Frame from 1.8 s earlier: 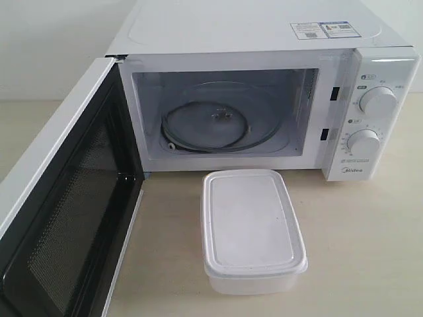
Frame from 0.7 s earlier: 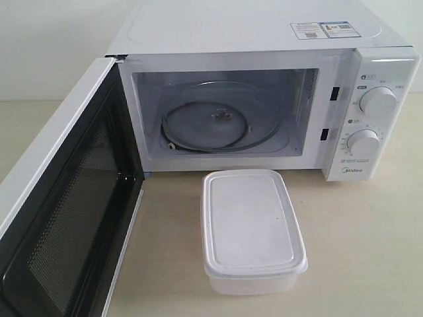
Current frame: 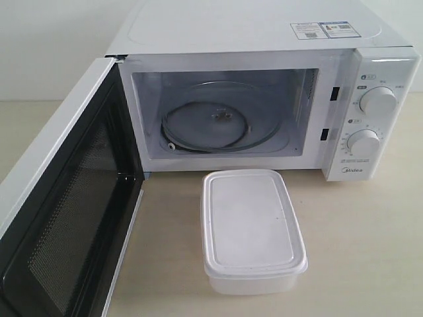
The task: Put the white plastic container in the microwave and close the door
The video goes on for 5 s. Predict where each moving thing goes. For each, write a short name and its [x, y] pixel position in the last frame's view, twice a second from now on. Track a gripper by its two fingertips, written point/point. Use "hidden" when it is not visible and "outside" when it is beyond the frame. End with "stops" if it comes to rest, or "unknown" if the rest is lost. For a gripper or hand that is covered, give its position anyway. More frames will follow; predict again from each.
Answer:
white plastic container: [252, 231] [252, 231] [252, 231] [252, 231] [252, 231] [252, 231] [252, 231] [252, 231] [249, 242] [248, 252] [256, 249]
robot's right gripper: outside [343, 136]/[343, 136] [347, 137]/[347, 137] [344, 169]/[344, 169] [319, 184]/[319, 184] [290, 199]/[310, 210] [278, 205]/[296, 216] [271, 208]/[290, 218] [278, 213]/[281, 214] [278, 221]/[281, 223] [283, 217]/[286, 219]

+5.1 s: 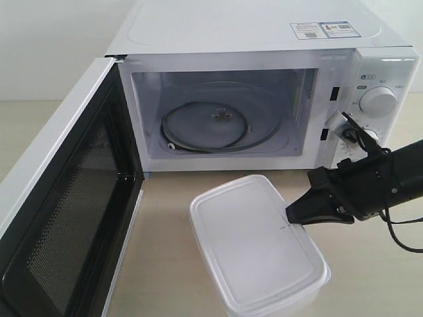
white plastic container: [258, 248] [259, 238] [260, 228] [250, 233] [231, 235] [210, 211] [216, 188] [225, 163] [220, 140] [218, 119] [219, 111]
robot's right gripper: [288, 216]/[292, 217] [290, 203]/[294, 205] [295, 201]/[299, 204] [288, 205]/[293, 207] [270, 214]/[276, 217] [254, 199]/[259, 203] [265, 173]/[269, 178] [264, 167]/[268, 173] [256, 144]/[259, 149] [243, 122]/[246, 126] [243, 112]/[246, 116]

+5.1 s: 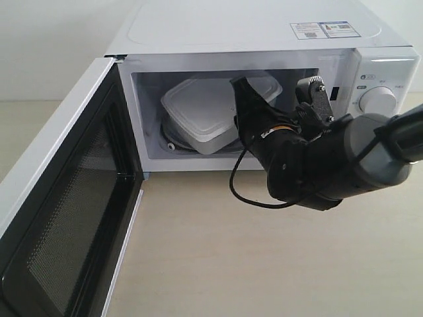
robot's right gripper: [243, 110]/[247, 117] [233, 100]/[247, 125] [204, 130]/[231, 142] [221, 173]/[224, 172] [212, 155]/[213, 155] [225, 140]/[225, 140] [229, 135]/[229, 135] [224, 136]/[224, 136] [212, 133]/[212, 133] [206, 119]/[207, 119] [205, 138]/[205, 138]

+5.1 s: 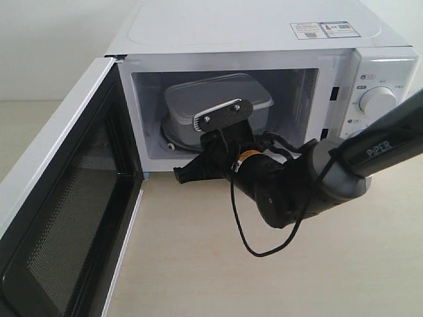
robot's right gripper: [203, 141]/[204, 141] [219, 160]/[219, 160] [233, 189]/[233, 189] [294, 217]/[294, 217] [328, 295]/[328, 295] [327, 293]/[327, 293] [325, 291]/[325, 291] stops

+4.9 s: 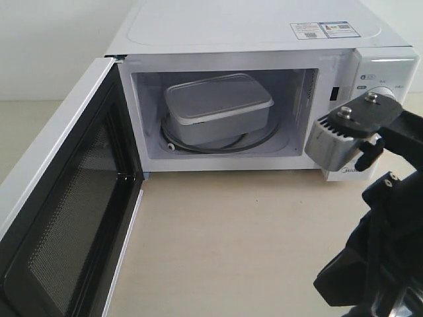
microwave door: [71, 209] [71, 209] [89, 212] [108, 215] [126, 215] [144, 212] [162, 210] [182, 203] [204, 195] [224, 180] [237, 164]
robot's left gripper: outside outside outside [12, 164]/[13, 166] [53, 162]/[55, 164] [86, 159]/[87, 161] [109, 164]/[110, 166] [116, 159]/[117, 160] [122, 137]/[123, 138] [131, 113]/[133, 114] [142, 113]/[143, 114]
robot's right gripper: [323, 290]/[323, 290] [323, 292]/[323, 292] [321, 294]/[321, 294] [320, 299]/[320, 299] [320, 283]/[320, 282] [342, 241]/[342, 241] [373, 215]/[373, 214] [376, 211]/[376, 210] stops

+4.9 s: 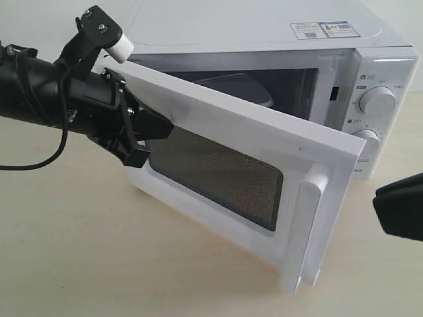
microwave door: [235, 168] [241, 145] [238, 125] [240, 129] [240, 129] [240, 129] [240, 129] [239, 125] [237, 121] stops
robot's left gripper: [142, 115]/[143, 116] [149, 96]/[151, 98] [156, 92]/[157, 93] [160, 82]/[162, 83] [158, 78]/[159, 79] [159, 78]/[160, 79] [160, 80]/[161, 81] [159, 82]/[160, 83] stops
robot's right gripper: [376, 211]/[376, 210] [368, 185]/[369, 185] [359, 137]/[359, 137] [276, 122]/[277, 122] [331, 120]/[331, 120] [307, 107]/[307, 107] [295, 99]/[296, 99] [292, 84]/[293, 84] [286, 81]/[287, 81] [284, 76]/[284, 76] [281, 80]/[281, 80]

